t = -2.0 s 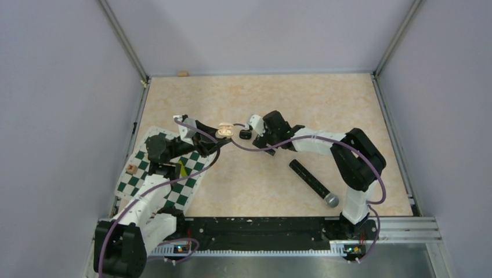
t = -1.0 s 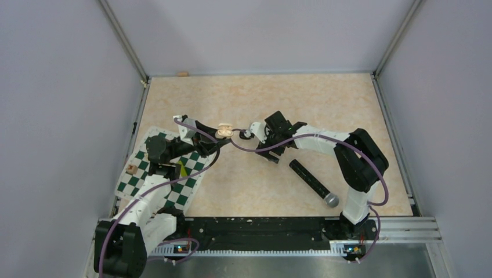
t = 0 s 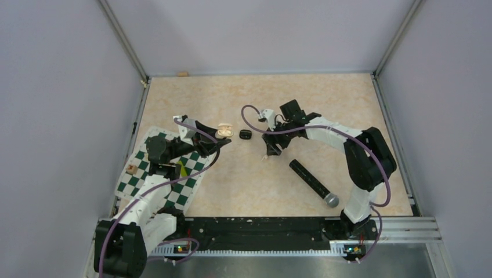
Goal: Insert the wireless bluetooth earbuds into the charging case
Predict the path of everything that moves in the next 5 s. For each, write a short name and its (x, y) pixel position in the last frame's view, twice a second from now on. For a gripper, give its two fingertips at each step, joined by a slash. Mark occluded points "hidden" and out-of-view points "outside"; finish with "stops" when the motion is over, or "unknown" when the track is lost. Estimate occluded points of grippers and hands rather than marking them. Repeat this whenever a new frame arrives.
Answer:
beige charging case: (224, 131) (224, 131) (224, 130) (224, 130) (227, 120) (237, 125) (239, 130) hidden hidden hidden (229, 127)
small beige earbud: (264, 157) (264, 157) (264, 157) (263, 157) (268, 125) hidden hidden hidden hidden hidden (231, 131)
robot's left gripper: (229, 133)/(231, 139) (229, 133)/(231, 139) (229, 133)/(231, 139) (229, 133)/(231, 139) (231, 129)/(233, 134) (240, 126)/(241, 131) (242, 135)/(243, 140) (241, 135)/(242, 140) stops
robot's right gripper: (267, 154)/(273, 144) (265, 158)/(269, 153) (263, 159)/(266, 155) (265, 158)/(266, 157) (269, 124)/(270, 122) (260, 111)/(261, 109) (250, 120)/(250, 118) (242, 128)/(243, 126) (239, 130)/(240, 128) (238, 131)/(239, 128) (250, 124)/(255, 105)

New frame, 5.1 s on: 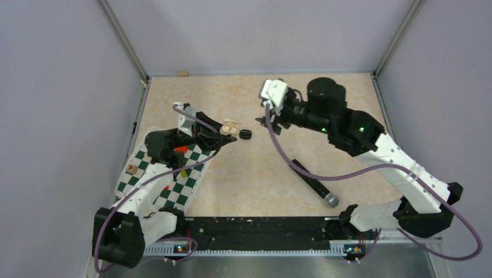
beige charging case: (229, 127) (216, 121) (236, 132) (245, 140) (247, 143) (250, 146) (254, 148) (260, 149) (267, 150) (271, 149) (275, 148)
small beige earbud: (231, 131) (219, 124) (238, 134) (247, 142) (249, 146) hidden hidden hidden hidden hidden hidden
robot's left gripper: (236, 131)/(236, 137) (224, 124)/(225, 130) (239, 135)/(240, 140) (247, 146)/(248, 151) (249, 149)/(249, 154) (251, 154)/(251, 158) (256, 152)/(257, 156) (264, 153)/(265, 156) (269, 155)/(271, 157) (270, 159)/(272, 160) (269, 154)/(277, 156)
robot's right gripper: (256, 118)/(264, 97) (254, 112)/(265, 91) (263, 126)/(277, 104) (259, 130)/(271, 108) (254, 137)/(264, 117) (254, 147)/(259, 126) (280, 102)/(303, 88) (308, 86)/(337, 84) (309, 85)/(339, 84) stops

